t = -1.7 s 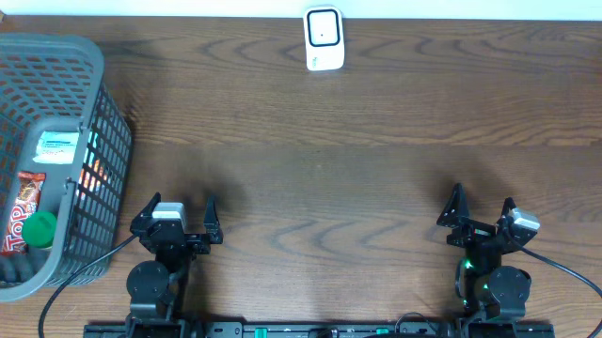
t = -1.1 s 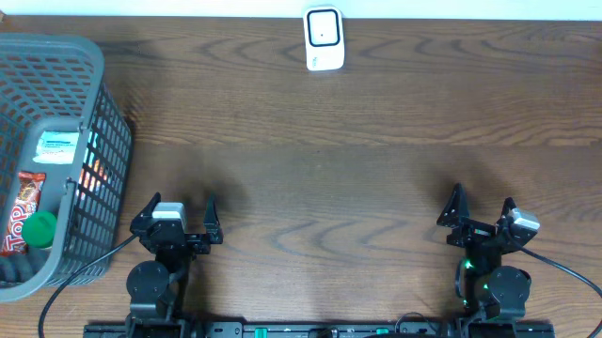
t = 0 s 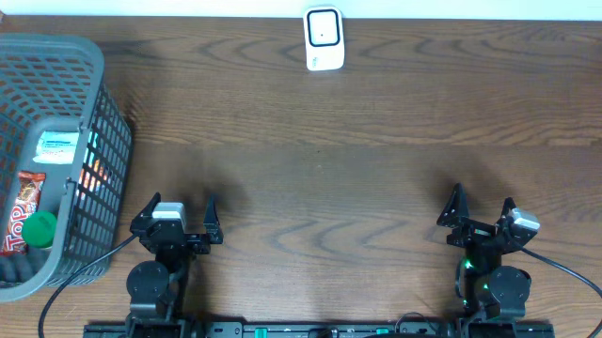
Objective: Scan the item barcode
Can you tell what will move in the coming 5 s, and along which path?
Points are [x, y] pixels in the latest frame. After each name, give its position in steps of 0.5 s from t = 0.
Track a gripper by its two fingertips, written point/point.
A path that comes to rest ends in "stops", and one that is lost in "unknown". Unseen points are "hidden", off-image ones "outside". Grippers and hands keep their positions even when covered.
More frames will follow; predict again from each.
robot's left gripper: [158, 195]/[209, 197] [158, 195]/[209, 196] [167, 193]/[217, 198] [165, 176]/[222, 191] [63, 111]/[136, 95] outside [14, 243]/[31, 192] [17, 250]/[33, 201] [29, 262]/[45, 217] [34, 262]/[48, 224] [39, 258]/[49, 227]

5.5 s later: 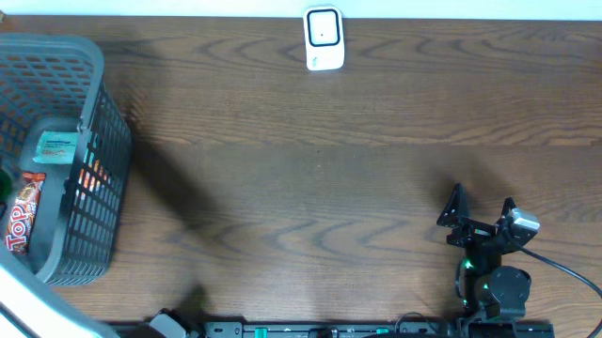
green-lidded jar: [1, 185] [72, 131] [172, 137] [243, 154] [293, 173] [293, 178] stops
small orange packet: [92, 176] [92, 176] hidden [92, 176] [92, 176] [92, 176] hidden [92, 176] [92, 176] [92, 176] [72, 165]
robot's left gripper: outside [43, 159]/[53, 125] [143, 147]/[160, 118] [229, 151]/[254, 130] [273, 171]/[299, 157] [275, 193]/[302, 161] [259, 110]/[308, 84] outside/[21, 97] [25, 175]/[59, 137] [68, 189]/[104, 161] [86, 184]/[94, 178]

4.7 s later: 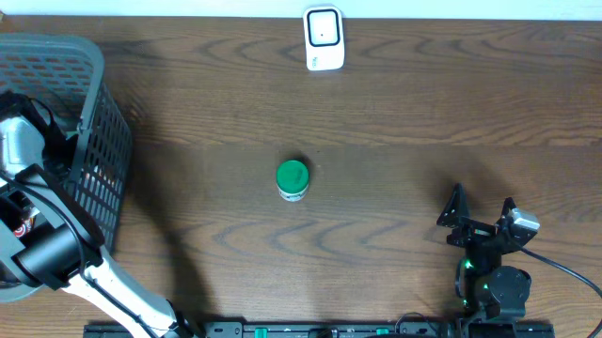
small orange packet: [92, 176] [58, 157] [143, 118] [305, 132] [377, 167] [381, 183] [377, 188] stops
robot's left gripper: [70, 188]/[103, 163] [87, 187]/[94, 181] [8, 43]/[20, 35] [353, 113]/[365, 116] [390, 153]/[399, 155] [390, 163]/[406, 166] [351, 137]/[387, 144] outside outside/[13, 98] [48, 160]/[64, 120] [41, 165]/[54, 125]

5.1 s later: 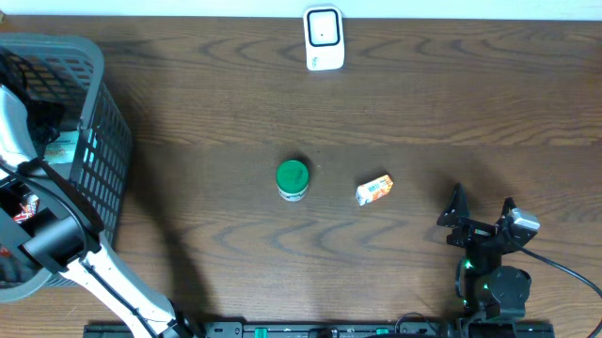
teal wipes pack: [61, 147] [61, 147] [50, 150] [81, 135] [176, 95] [323, 129] [334, 169] [326, 176] [327, 177] [332, 184] [335, 187]
robot's left gripper: [36, 167]/[50, 128] [34, 178]/[49, 138] [46, 163]/[47, 160] outside [141, 79]/[145, 74] [298, 102]/[304, 100] [321, 137]/[350, 132] [327, 134]/[337, 132] [292, 141]/[301, 139] [309, 154]/[317, 152] [309, 143]/[316, 143]

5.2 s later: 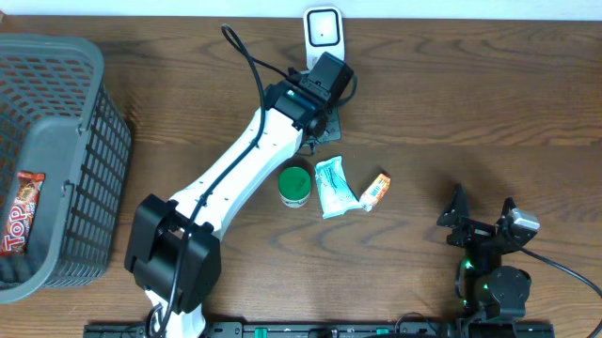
robot's left gripper: [315, 130]/[318, 129] [315, 164]/[316, 164] [322, 178]/[324, 178] [328, 188]/[330, 189] [329, 190]/[330, 191] [329, 166]/[330, 167] [329, 172]/[330, 173] [330, 163]/[331, 164] [320, 152]/[321, 153] [316, 159]/[317, 160] [182, 61]/[231, 69]

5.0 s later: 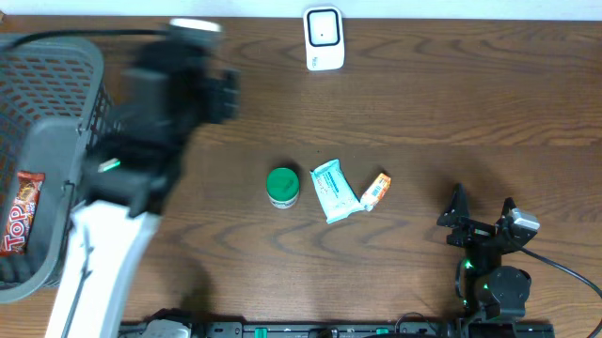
red candy bar: [23, 213] [23, 213] [23, 213] [23, 216] [21, 220] [19, 228] [17, 235] [16, 239] [17, 239] [24, 185] [31, 116]
robot's left gripper: [182, 61]/[231, 69] [20, 118]/[61, 85] [11, 197]/[20, 153] [23, 220]/[30, 180] [22, 224]/[31, 185] [8, 209]/[9, 206] outside/[8, 193] outside/[27, 185] [5, 228]/[31, 204] [24, 201]/[24, 200] outside

